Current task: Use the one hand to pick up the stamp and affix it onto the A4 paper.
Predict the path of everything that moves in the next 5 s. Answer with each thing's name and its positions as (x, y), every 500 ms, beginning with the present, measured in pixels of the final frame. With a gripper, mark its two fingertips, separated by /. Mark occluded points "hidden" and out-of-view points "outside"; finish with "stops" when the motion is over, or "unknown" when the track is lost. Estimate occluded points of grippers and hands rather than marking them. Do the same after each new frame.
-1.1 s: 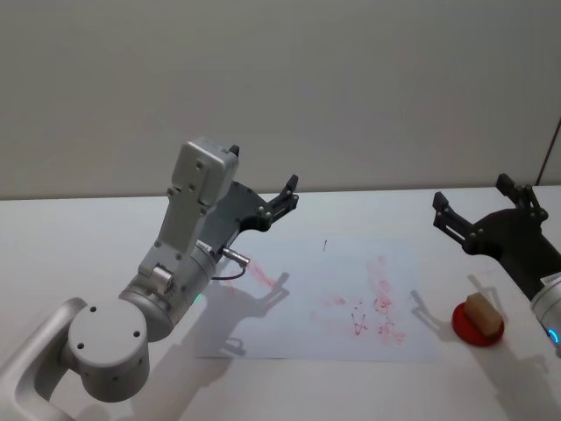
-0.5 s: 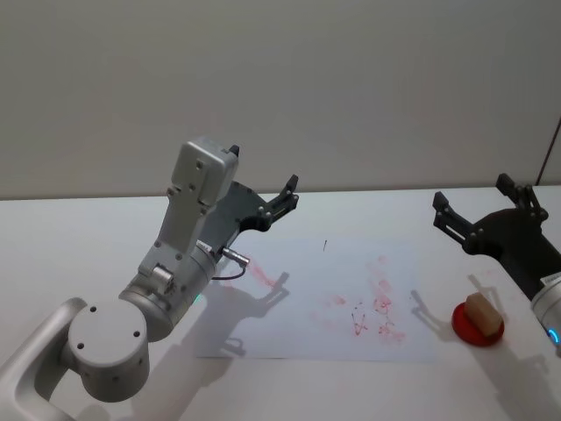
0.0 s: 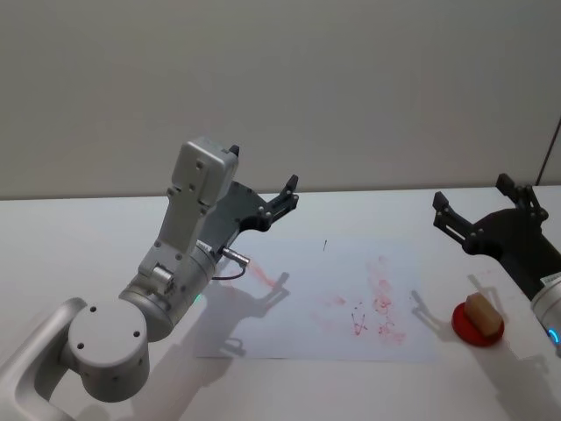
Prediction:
wooden block stamp: (483, 315) (483, 315) (483, 315) (483, 315) (483, 315) (483, 315) (483, 315) (482, 312) (478, 300) (465, 285) (413, 257)
robot's right gripper: (438, 201)/(497, 183) (465, 205)/(525, 188) (496, 243)/(556, 226) (504, 291)/outside (491, 317)/(546, 294) (475, 325)/(527, 301) (457, 323)/(507, 299) (458, 316)/(487, 302) (466, 312)/(478, 306) (458, 279)/(470, 273) (401, 255)/(412, 249)

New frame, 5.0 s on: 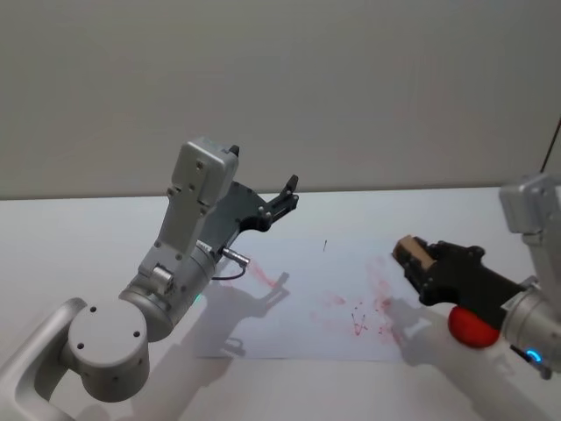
wooden block stamp: (413, 257) (381, 298) (369, 314) (372, 300) (405, 252) (463, 269) (488, 291) (480, 304) (471, 311) stops
robot's right gripper: (401, 255)/(412, 249) (370, 298)/(379, 291) (359, 317)/(368, 309) (357, 304)/(367, 297) (391, 246)/(402, 240) (468, 273)/(479, 268) (479, 287)/(490, 282) (469, 302)/(480, 296) (453, 306)/(473, 295) (439, 312)/(481, 289) unknown

